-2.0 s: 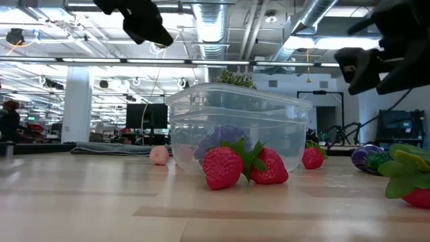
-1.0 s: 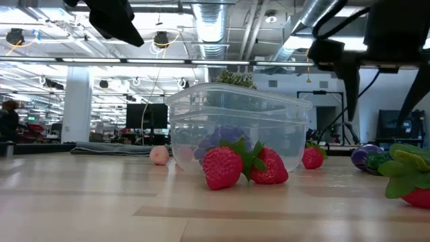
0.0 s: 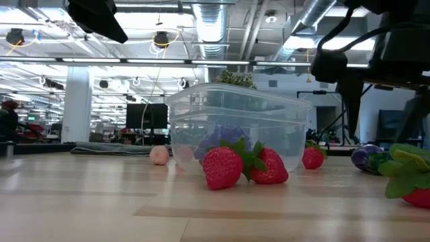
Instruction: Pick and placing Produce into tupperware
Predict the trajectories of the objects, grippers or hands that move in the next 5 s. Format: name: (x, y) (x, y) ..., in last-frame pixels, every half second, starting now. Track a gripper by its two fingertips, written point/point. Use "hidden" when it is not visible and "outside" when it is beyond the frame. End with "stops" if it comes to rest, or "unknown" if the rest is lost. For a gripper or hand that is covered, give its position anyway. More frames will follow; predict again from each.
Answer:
purple toy eggplant: (372, 159) (372, 159) (370, 159) (368, 159) (363, 159) (364, 158) (364, 157) (364, 157) (365, 157) (364, 138) (360, 106)
robot's right gripper: (396, 148)/(349, 136) (396, 153)/(349, 141) (387, 158)/(342, 145) (392, 177)/(347, 166) (377, 169)/(349, 161) (381, 171)/(350, 163) (381, 171)/(352, 163) (382, 171)/(353, 163) (382, 171)/(354, 163) (390, 164)/(363, 157) (376, 122)/(354, 119)

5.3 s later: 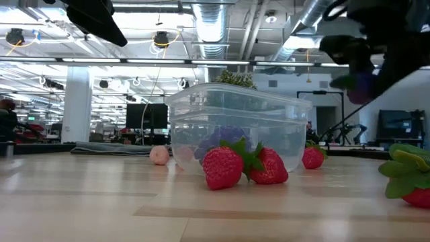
purple toy eggplant: (358, 87) (322, 52) (284, 37) (250, 58) (249, 96) (270, 150) (266, 152) stops
robot's left gripper: (126, 43)/(111, 22) (126, 43)/(111, 22) (126, 42)/(111, 22) (123, 40)/(105, 17) (117, 33)/(96, 9) (119, 34)/(100, 13) (120, 68)/(110, 72) (126, 95)/(120, 102) (139, 97)/(134, 98) (145, 97)/(143, 99) (150, 111)/(146, 110)
robot's right gripper: (371, 96)/(349, 95) (332, 58)/(314, 58) (292, 46)/(278, 44) (255, 72)/(242, 69) (254, 94)/(241, 90) (259, 81)/(239, 77) (314, 7)/(287, 20) outside/(334, 13) (376, 24)/(355, 34) (376, 32)/(356, 41) (357, 49)/(345, 55)

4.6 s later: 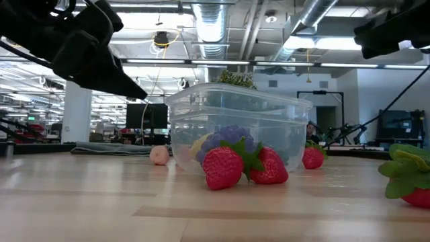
robot's left gripper: (147, 96)/(146, 97) (152, 119)/(147, 118) (161, 143)/(155, 143) (166, 152)/(160, 153) (168, 150)/(162, 149) (168, 150)/(161, 149) (168, 150)/(161, 150) (168, 150)/(161, 150) (168, 151)/(161, 153) (166, 153)/(159, 154) (169, 167)/(163, 169)
robot's right gripper: (374, 34)/(355, 42) (357, 52)/(344, 58) (358, 56)/(345, 61) stops

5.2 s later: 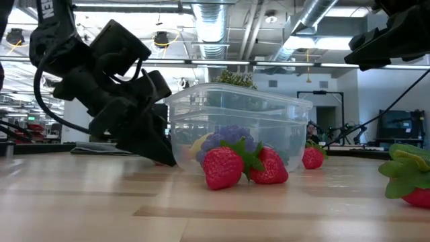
small pale peach: (159, 155) (159, 155) (159, 155) (159, 155) (159, 155) (159, 155) (157, 112) (161, 70) (202, 65) (232, 73) (232, 75)
robot's left gripper: (179, 166)/(173, 168) (172, 172)/(165, 174) (166, 177)/(158, 179) (156, 175)/(148, 176) (157, 174)/(151, 175) (156, 172)/(151, 173) (152, 125)/(147, 123) (171, 77)/(166, 73) (223, 68)/(218, 65) (248, 75)/(243, 73) (245, 82)/(240, 79)
robot's right gripper: (357, 56)/(345, 61) (359, 60)/(347, 66) (359, 60)/(347, 66) (359, 60)/(347, 66) (359, 60)/(348, 66) (359, 60)/(347, 66) (359, 60)/(347, 66) (359, 60)/(347, 66) (359, 59)/(347, 65) (359, 62)/(347, 67) (358, 71)/(346, 75)

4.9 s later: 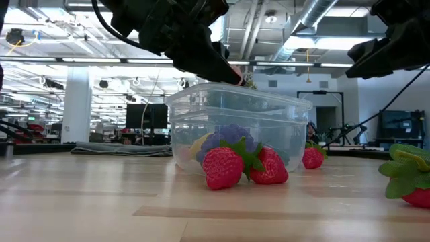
robot's left gripper: (244, 83)/(240, 80) (241, 84)/(232, 80) (196, 93)/(185, 89) (166, 108)/(160, 108) (168, 125)/(163, 126) (190, 144)/(186, 146) (190, 149)/(186, 151) (191, 148)/(187, 149) (198, 161)/(195, 163) stops
robot's right gripper: (358, 71)/(346, 75) (358, 71)/(346, 75) (360, 73)/(348, 77) (360, 71)/(348, 75) (349, 64)/(339, 70) (348, 66)/(338, 71) (349, 71)/(339, 76) stops

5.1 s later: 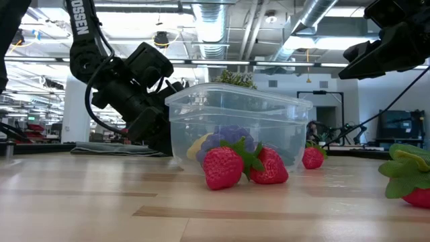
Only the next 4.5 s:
small pinkish-red fruit: hidden hidden hidden (180, 96) (179, 76) (178, 52) (200, 39) (224, 52) (225, 68) (253, 115)
robot's left gripper: (198, 163)/(194, 164) (197, 163)/(195, 164) (195, 159)/(193, 160) (191, 113)/(189, 112) (189, 80)/(185, 78) (193, 53)/(187, 48) (218, 36)/(213, 31) (246, 55)/(241, 51) (244, 73)/(238, 68) (242, 80)/(236, 74)
robot's right gripper: (350, 72)/(339, 76) (350, 72)/(340, 76) (350, 72)/(339, 76) (350, 72)/(339, 76) (349, 70)/(338, 74) (347, 66)/(337, 71) (348, 66)/(337, 71) (350, 74)/(339, 78) (349, 92)/(338, 95) (347, 94)/(336, 96)

